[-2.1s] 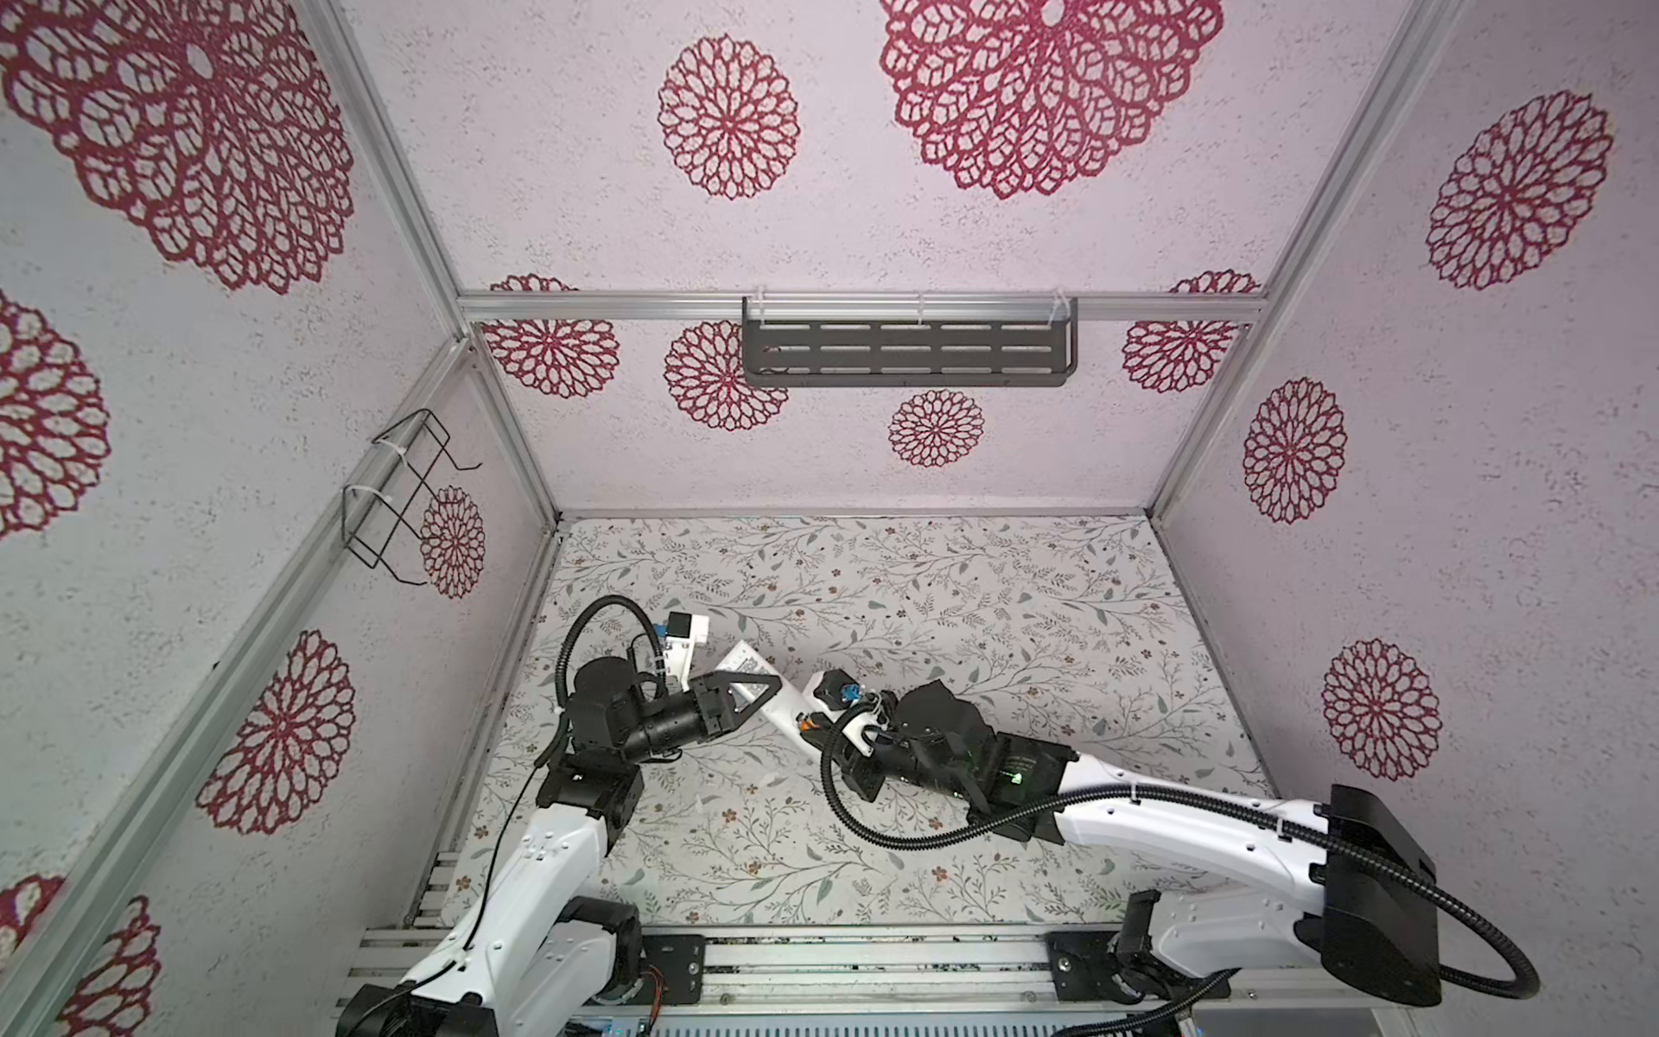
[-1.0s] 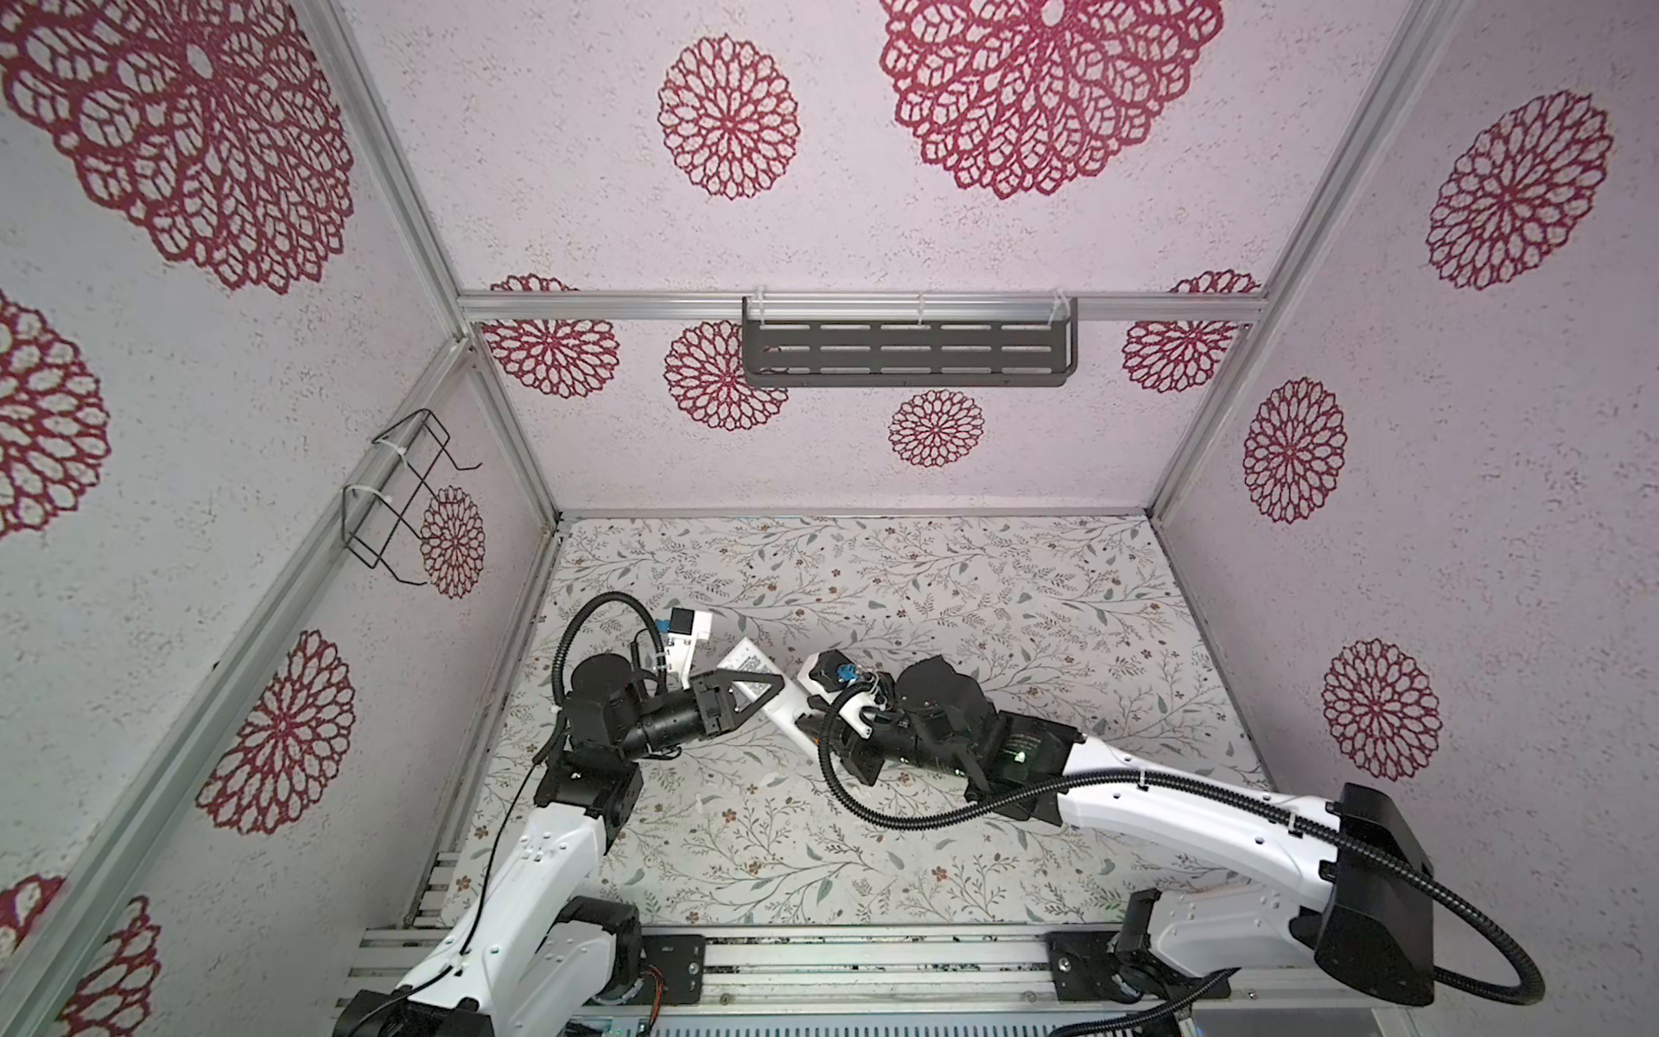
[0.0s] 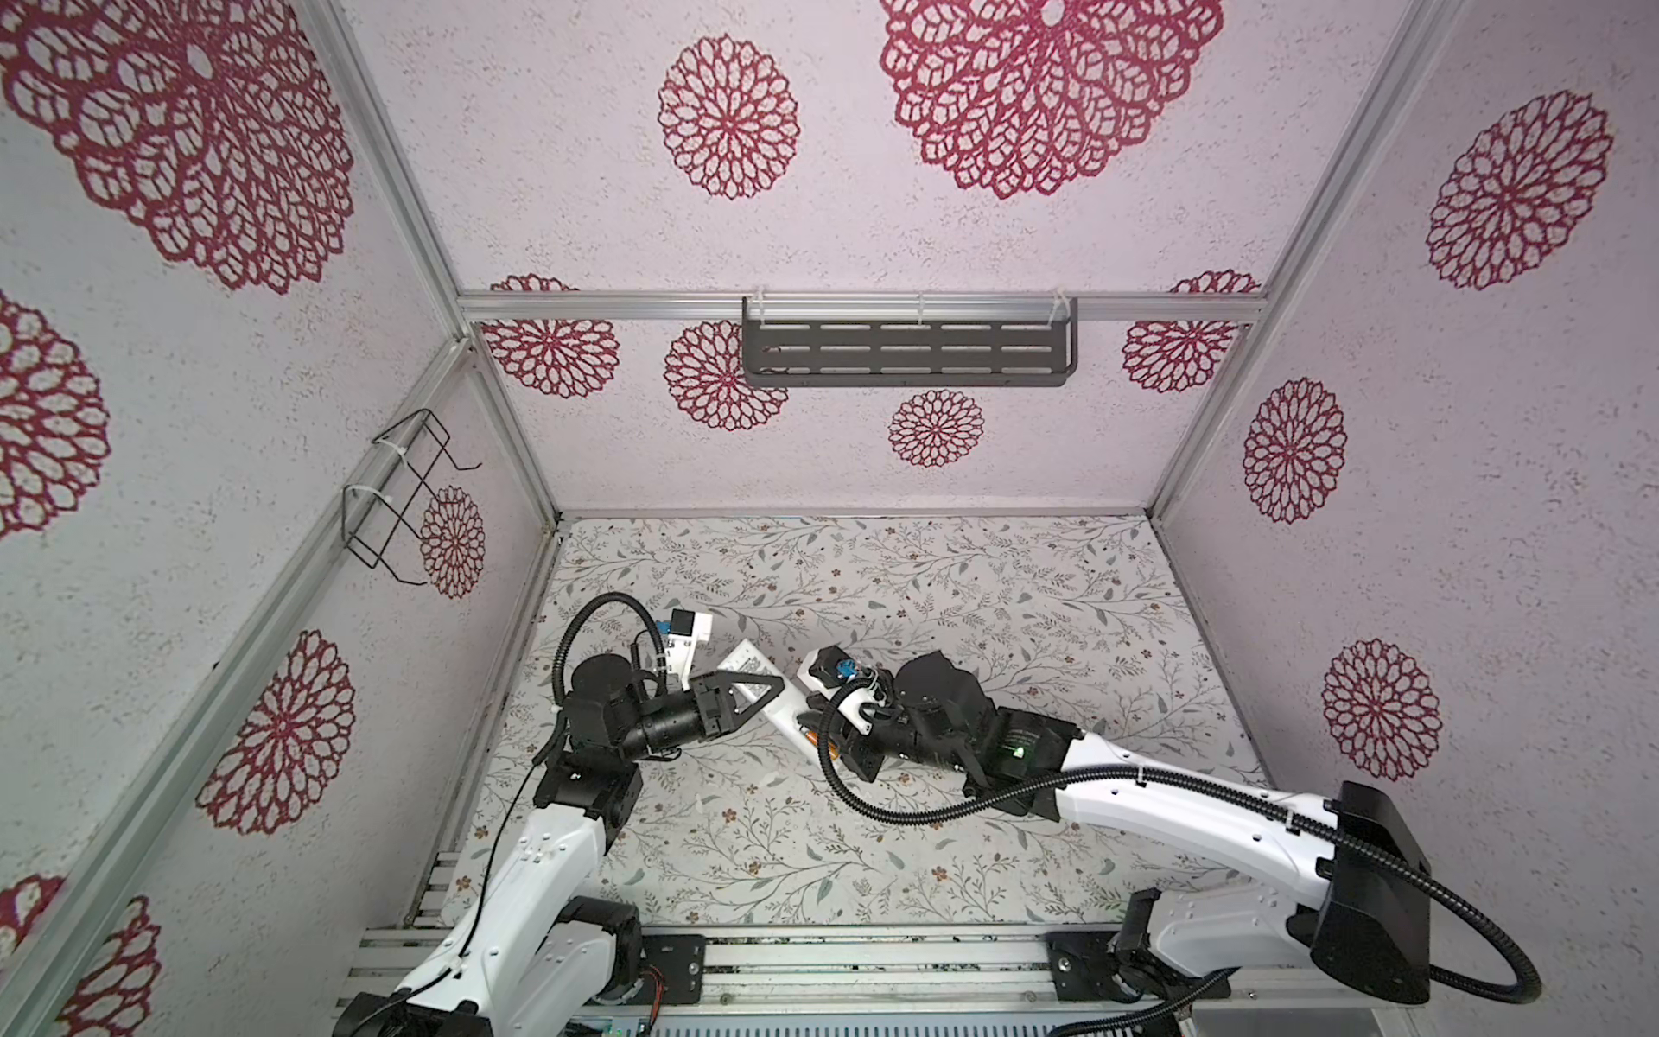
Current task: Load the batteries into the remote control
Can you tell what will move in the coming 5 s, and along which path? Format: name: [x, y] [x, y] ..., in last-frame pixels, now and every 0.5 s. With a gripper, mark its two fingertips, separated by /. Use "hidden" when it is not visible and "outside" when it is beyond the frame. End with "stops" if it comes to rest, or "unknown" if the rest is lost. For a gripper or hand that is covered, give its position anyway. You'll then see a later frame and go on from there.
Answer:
robot's right gripper: [800, 720]/[808, 704] [819, 752]/[829, 731] [818, 764]/[827, 745] [818, 761]/[823, 752] [825, 753]/[828, 747] [813, 733]/[816, 728] [803, 729]/[809, 721] [798, 733]/[810, 715] [806, 705]/[833, 670] [799, 716]/[845, 658] [787, 718]/[813, 680]

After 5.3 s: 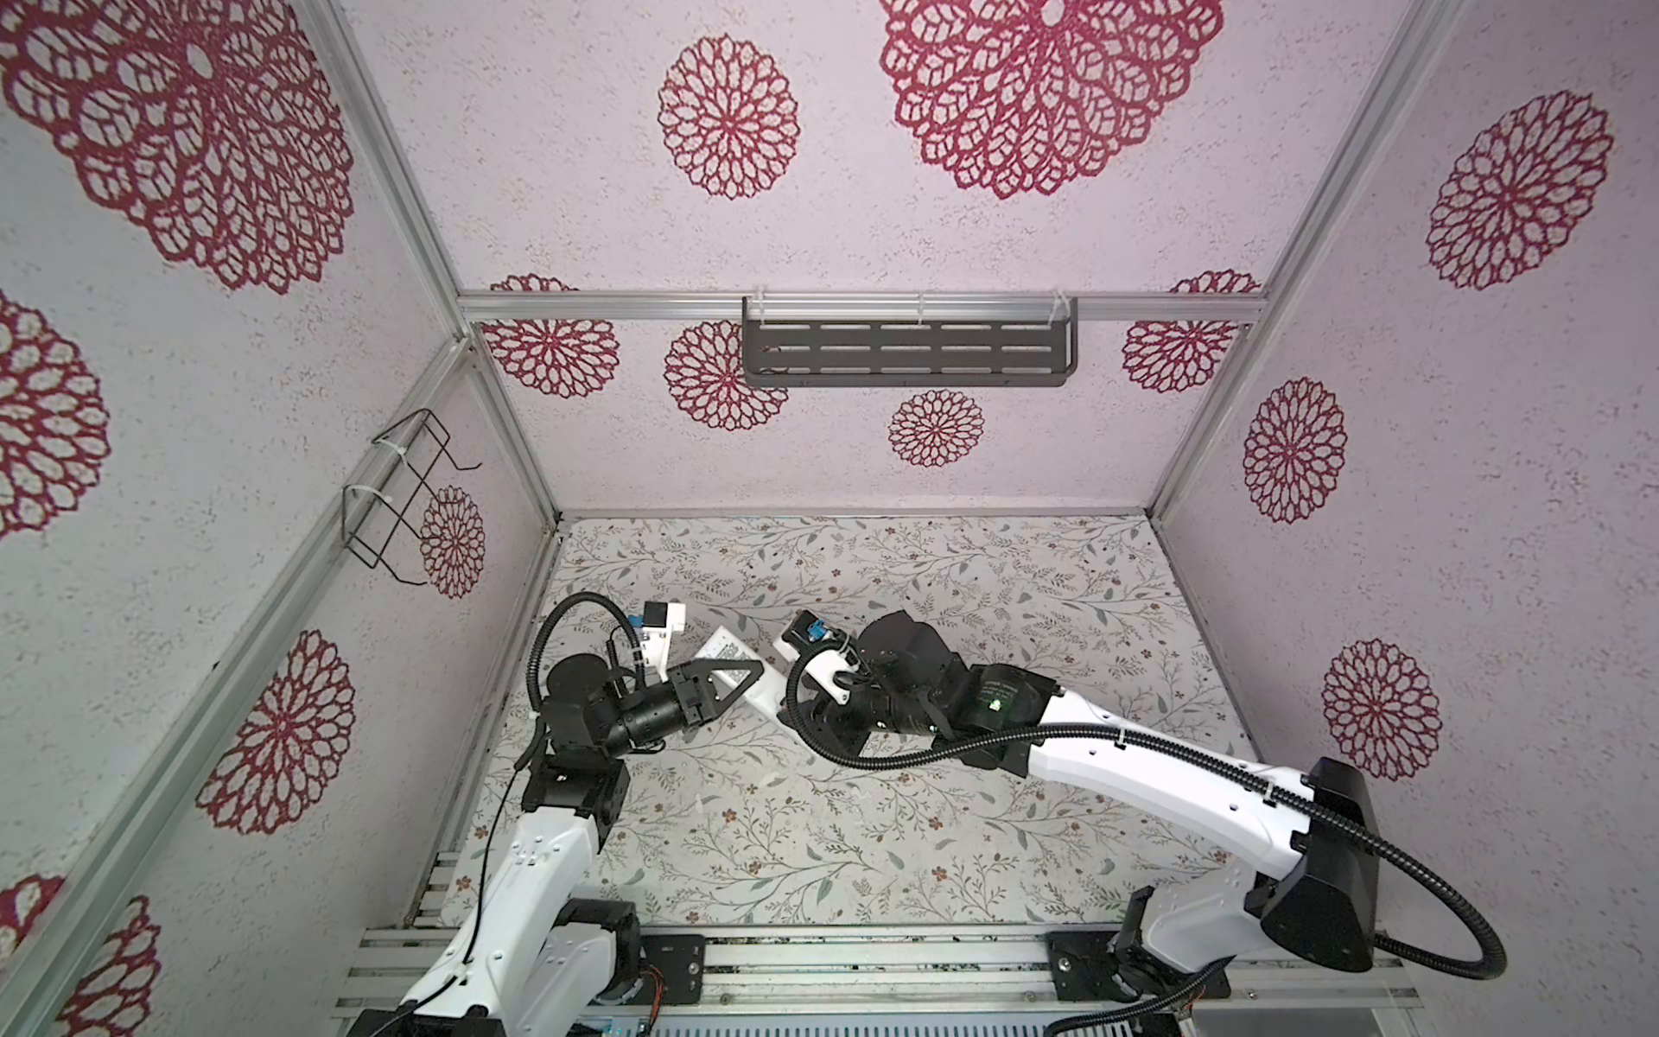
robot's right gripper: [780, 718]/[803, 684] [774, 713]/[788, 691] [771, 715]/[778, 703] [774, 710]/[778, 703] [774, 709]/[775, 707] [779, 715]/[780, 713] [791, 723]/[795, 716] [828, 711]/[866, 660] [809, 756]/[826, 719] [798, 760]/[810, 734] [800, 756]/[811, 731]

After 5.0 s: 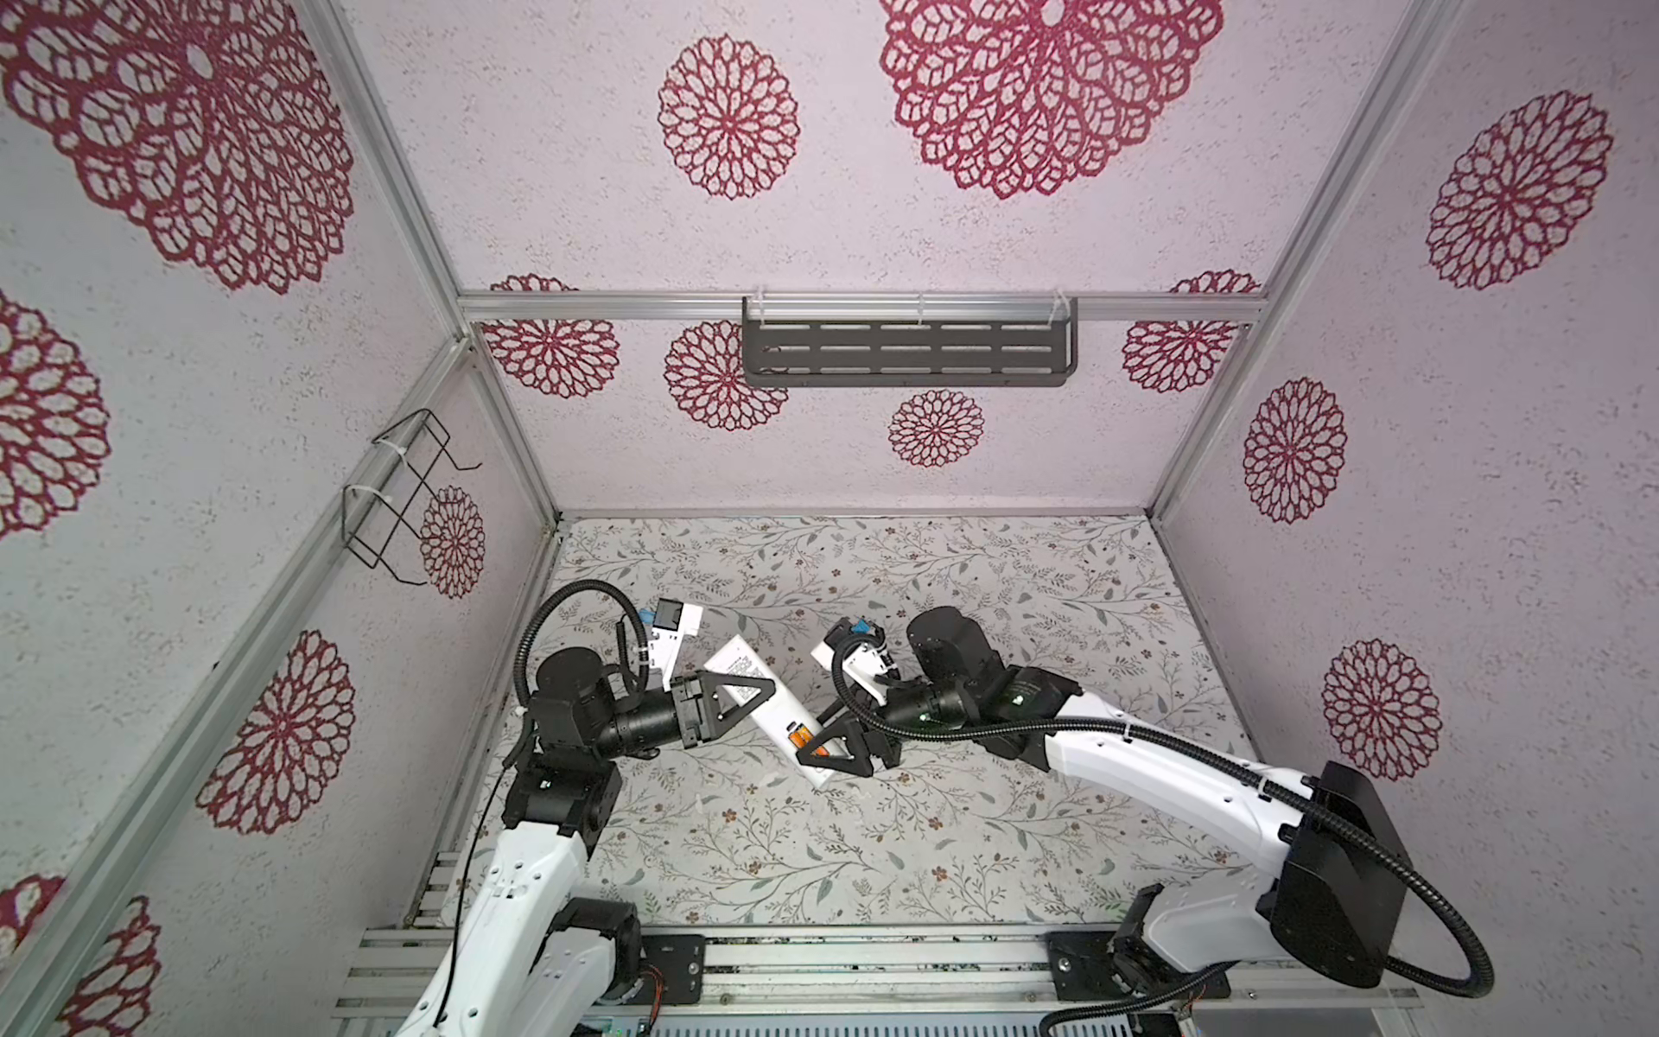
white remote control: [775, 710] [775, 710] [773, 708] [772, 706] [752, 703] [718, 716] stops
orange battery: [804, 741] [804, 741] [801, 735] [801, 732] [783, 731] [744, 739] stops
robot's left gripper: [771, 687]/[773, 688] [771, 688]/[773, 689] [769, 685]/[771, 686] [766, 681]/[769, 682] [742, 680]/[748, 679] [706, 692]/[715, 689] stops
robot's right gripper: [800, 756]/[811, 731] [803, 751]/[815, 725] [805, 744]/[815, 725] [802, 739]/[815, 720] [840, 710]/[889, 672] [848, 722]/[897, 714] [835, 752]/[880, 749] [793, 745]/[833, 741] [793, 711]/[829, 707] [803, 715]/[834, 710] [800, 756]/[834, 742]

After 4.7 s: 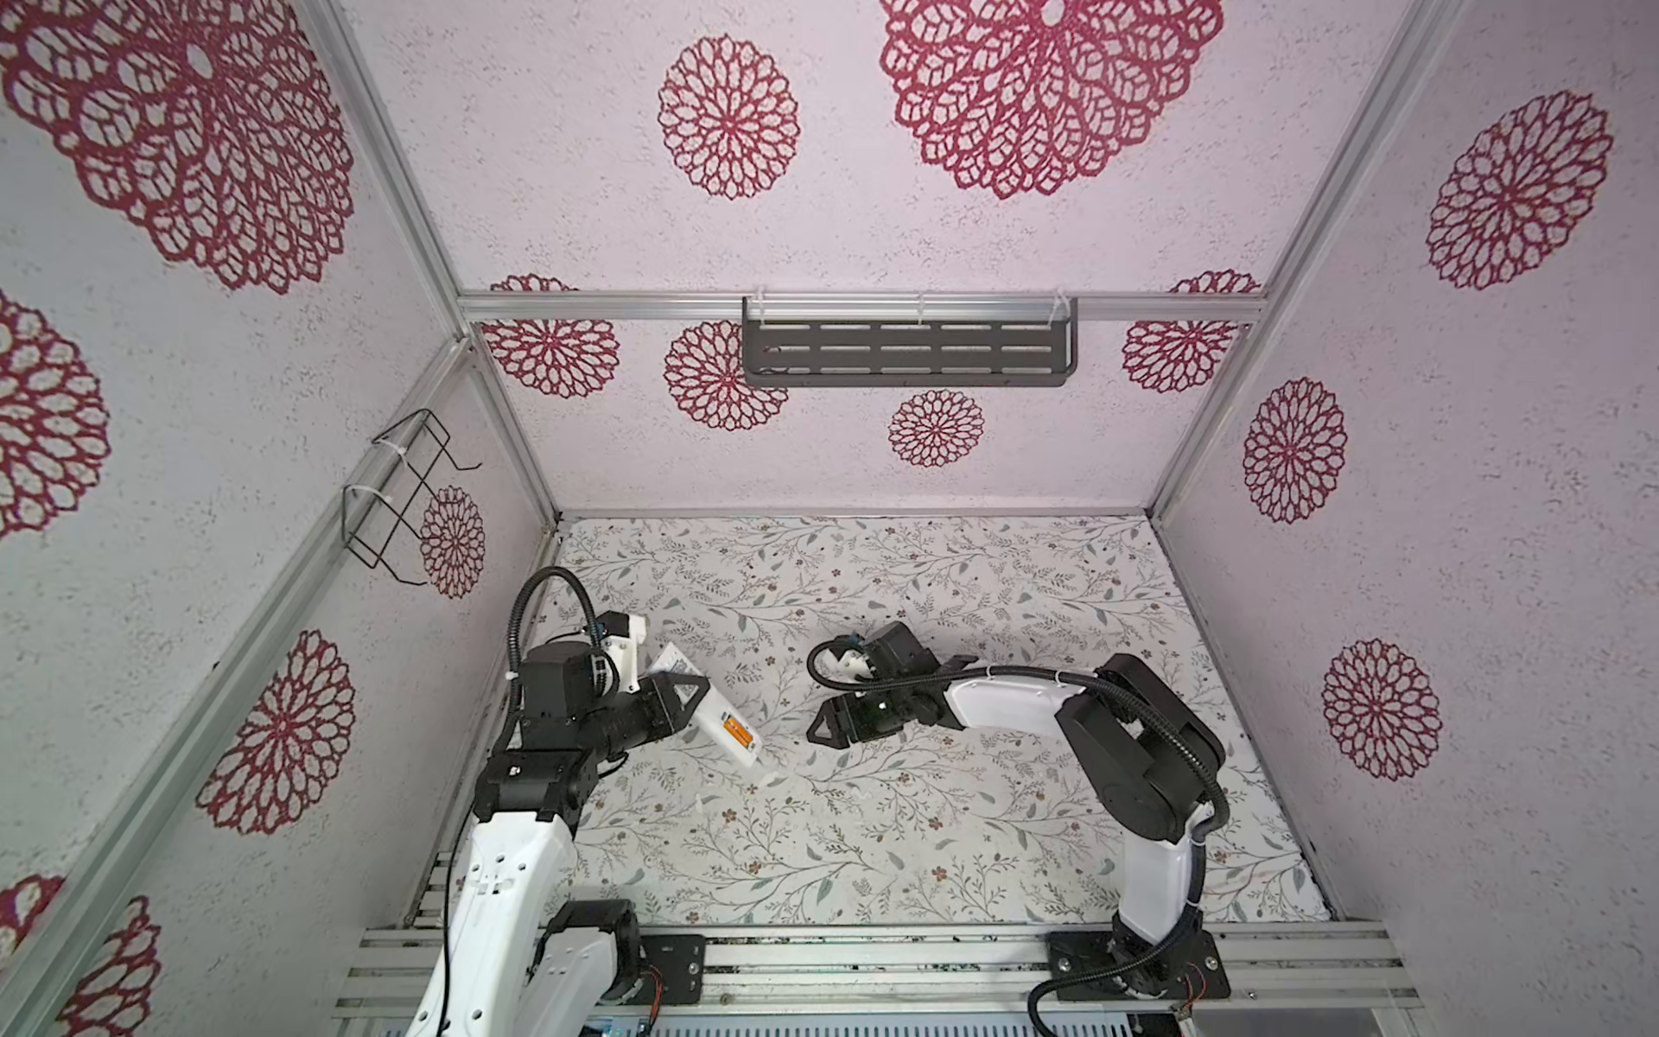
white remote control: [710, 710] [710, 710] [710, 710] [709, 709] [708, 707] [720, 708] [764, 724] [803, 728] [818, 721] stops
orange battery: [736, 731] [736, 731] [736, 731] [735, 730] [734, 728] [748, 732] [791, 750] [829, 755] [844, 749] stops
white battery cover: [827, 760] hidden hidden hidden hidden hidden hidden hidden [856, 725] [845, 728] [842, 736]
robot's left gripper: [698, 687]/[706, 683] [698, 687]/[706, 683] [697, 687]/[706, 683] [695, 686]/[704, 682] [695, 684]/[703, 681] [701, 685]/[710, 681] [760, 712]/[769, 709] [804, 704]/[810, 702] stops
robot's right gripper: [808, 738]/[839, 731] [809, 746]/[842, 732] [804, 752]/[837, 735] [807, 746]/[834, 732] [815, 745]/[834, 735] [841, 750]/[854, 743] [891, 759]/[904, 752] [867, 752]/[877, 742] [847, 731]/[857, 719] [839, 740]/[849, 728] [838, 745]/[848, 732]

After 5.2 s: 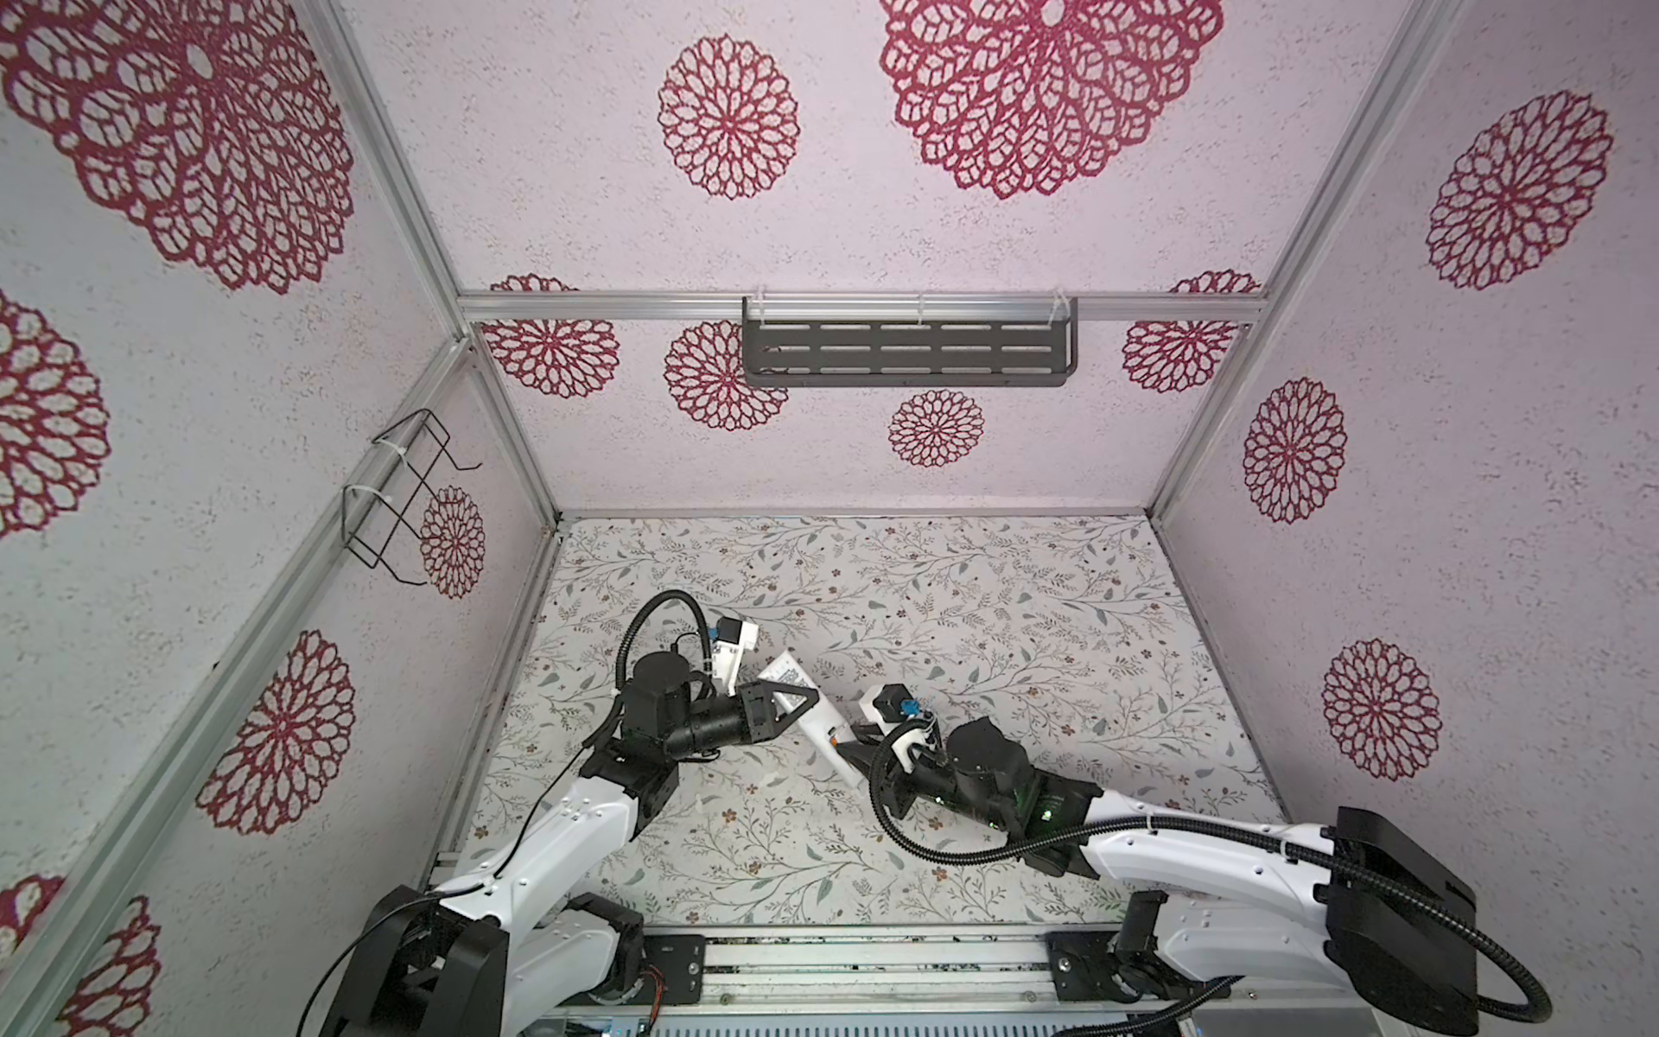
robot's right gripper: [839, 747]/[849, 734] [838, 751]/[848, 737] [837, 761]/[854, 736] [840, 754]/[867, 716] [859, 722]/[881, 687] [855, 739]/[857, 722] [847, 740]/[848, 733] [847, 745]/[854, 732] [828, 761]/[863, 715] [820, 760]/[846, 725] [820, 753]/[841, 726]

